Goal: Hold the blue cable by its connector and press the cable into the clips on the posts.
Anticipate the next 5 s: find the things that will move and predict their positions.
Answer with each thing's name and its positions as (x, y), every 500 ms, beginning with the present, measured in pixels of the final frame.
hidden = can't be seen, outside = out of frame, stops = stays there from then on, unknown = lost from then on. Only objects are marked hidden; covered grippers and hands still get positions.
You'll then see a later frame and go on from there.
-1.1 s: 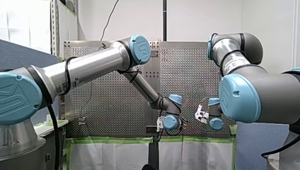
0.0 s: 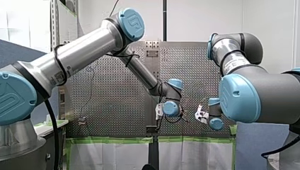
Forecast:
blue cable: (184, 117) (182, 113) (180, 110) (177, 107) (173, 104) (169, 102) (166, 102) stops
red cable: (197, 106) (197, 106) (197, 106) (196, 105) (195, 103) (192, 101) (191, 100) (193, 103) (195, 105) stops
robot's left gripper: (180, 111) (177, 105) (175, 99) (171, 95) (164, 90) (158, 83) (152, 76) (147, 80) stops
robot's right gripper: (206, 116) (206, 116) (205, 116) (204, 116) (204, 111) (203, 105) (200, 102) (196, 95) stops

